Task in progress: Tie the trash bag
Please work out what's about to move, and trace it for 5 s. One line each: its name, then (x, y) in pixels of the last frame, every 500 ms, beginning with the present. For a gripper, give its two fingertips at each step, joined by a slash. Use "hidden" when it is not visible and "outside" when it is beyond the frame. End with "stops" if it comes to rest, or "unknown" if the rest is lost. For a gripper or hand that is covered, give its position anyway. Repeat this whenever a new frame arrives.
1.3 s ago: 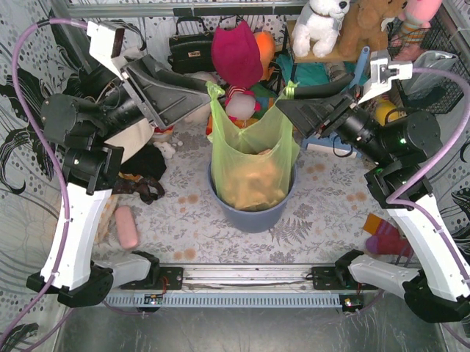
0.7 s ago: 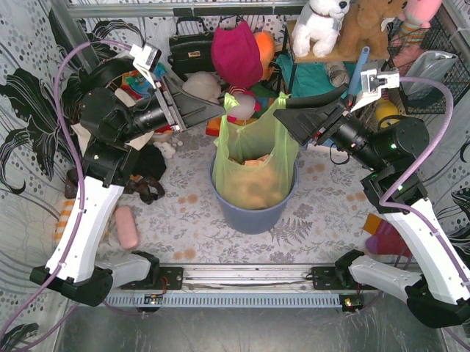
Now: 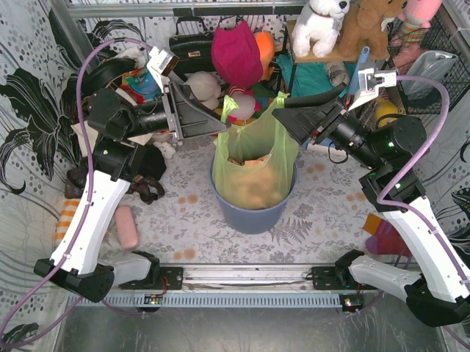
green plastic trash bag: (255, 161) (257, 163) (258, 165) (259, 166) (260, 168) (260, 168) (258, 166) (258, 167) (247, 178) (252, 165) (252, 155)
blue trash bin: (253, 189) (255, 190) (258, 190) (259, 191) (258, 191) (258, 191) (259, 191) (258, 197) (249, 211) (255, 196) (255, 191)
robot's left gripper: (228, 121)/(224, 125) (251, 112)/(246, 114) (217, 75)/(211, 84) (221, 97)/(220, 100) (242, 120)/(241, 124) (255, 125)/(253, 129) (256, 115)/(248, 123) (231, 86)/(231, 87) (218, 94)/(218, 94) (204, 88)/(204, 88) (207, 80)/(207, 80)
robot's right gripper: (275, 109)/(282, 100) (271, 106)/(278, 97) (279, 94)/(284, 82) (279, 112)/(284, 107) (275, 115)/(281, 107) (263, 116)/(269, 108) (264, 106)/(265, 97) (280, 100)/(280, 100) (279, 109)/(279, 109) (281, 92)/(281, 92) (275, 81)/(275, 81)

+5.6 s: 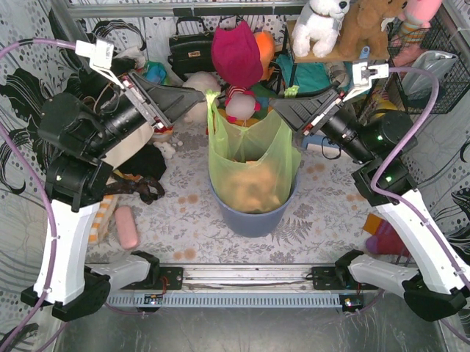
robot's left gripper: (192, 90)/(199, 93) (196, 101)/(200, 105) (248, 102)/(251, 109) (274, 146)/(285, 157) (273, 139)/(288, 152) (267, 124)/(284, 139) (274, 111)/(298, 130) (263, 95)/(287, 117) (278, 97)/(296, 119) (285, 96)/(298, 114) (288, 100)/(295, 109)
robot's right gripper: (273, 100)/(279, 95) (291, 102)/(301, 98) (298, 98)/(311, 95) (294, 90)/(305, 89) (290, 90)/(296, 89) (292, 90)/(292, 90) (290, 91)/(290, 91) (293, 95)/(293, 95) (291, 98)/(291, 98) stops

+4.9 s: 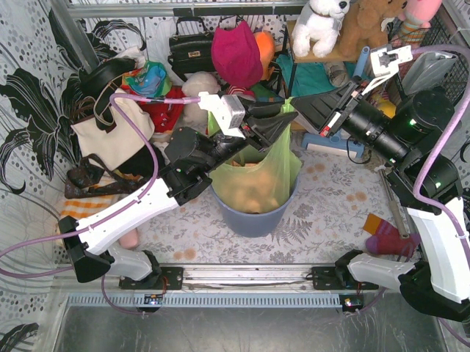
green plastic trash bag: (253, 161) (253, 161) (251, 165) (250, 169) (249, 172) (248, 172) (249, 171) (251, 169) (252, 168) (254, 168) (252, 175)
robot's left gripper: (288, 100)/(295, 109) (291, 104)/(291, 104) (292, 117)/(292, 117) (298, 142)/(298, 142) (300, 153)/(300, 153) (300, 158)/(300, 158) (300, 160)/(300, 160) (299, 153)/(299, 153) (291, 142)/(291, 142) (278, 132)/(278, 132) (273, 129)/(273, 129)
robot's right gripper: (293, 99)/(293, 99) (293, 99)/(293, 99) (283, 87)/(288, 84) (249, 92)/(255, 80) (231, 111)/(234, 91) (224, 107)/(226, 95) (222, 98)/(222, 98) (222, 87)/(222, 87) (229, 85)/(229, 85) (265, 97)/(265, 97) (276, 125)/(276, 125)

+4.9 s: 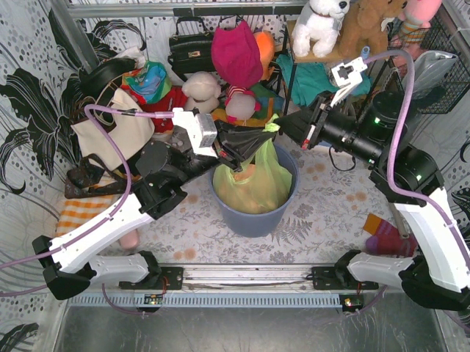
robot's left gripper: (273, 129)/(273, 129) (271, 127)/(271, 127) (271, 126)/(271, 126) (271, 127)/(271, 127) (271, 128)/(271, 128) (259, 123)/(269, 139) (233, 129)/(247, 145) (216, 128)/(230, 139) (238, 144)/(245, 156) (246, 157)/(246, 157) (242, 166)/(242, 166)
robot's right gripper: (275, 120)/(275, 120) (275, 145)/(275, 145) (260, 165)/(260, 165) (243, 168)/(243, 168) (243, 163)/(243, 163) (250, 158)/(250, 158) (253, 155)/(253, 155) (253, 154)/(253, 154) (254, 154)/(254, 154) (253, 154)/(253, 154) (247, 148)/(247, 148)

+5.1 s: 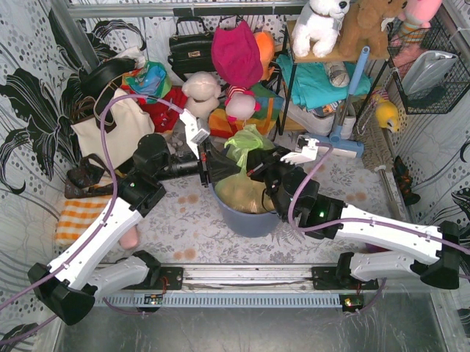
robot's left gripper: (242, 168)/(242, 168) (242, 173)/(242, 173) (225, 151)/(232, 163) (229, 126)/(243, 141) (245, 145)/(245, 145) (245, 162)/(245, 162) (243, 176)/(243, 176) (245, 176)/(245, 177) (234, 163)/(238, 171) (214, 153)/(221, 162) (213, 139)/(223, 148)
robot's right gripper: (247, 146)/(247, 146) (254, 139)/(254, 139) (255, 139)/(255, 139) (255, 143)/(255, 143) (256, 141)/(256, 141) (250, 132)/(250, 132) (243, 135)/(243, 135) (228, 141)/(228, 141) (220, 149)/(220, 149) stops

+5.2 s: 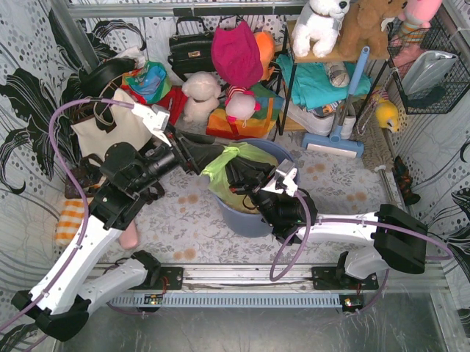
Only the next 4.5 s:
robot's left gripper: (215, 139)/(225, 148) (229, 156)/(235, 167) (230, 172)/(235, 182) (204, 151)/(212, 162) (212, 143)/(220, 146) (223, 148)/(229, 151) (229, 153)/(232, 156) (221, 153)/(225, 157) (211, 140)/(216, 143) (220, 145)/(223, 147)
robot's right gripper: (222, 150)/(222, 150) (224, 148)/(224, 148) (225, 146)/(225, 146) (227, 146)/(227, 146) (226, 145)/(226, 145) (223, 139)/(223, 139) stops

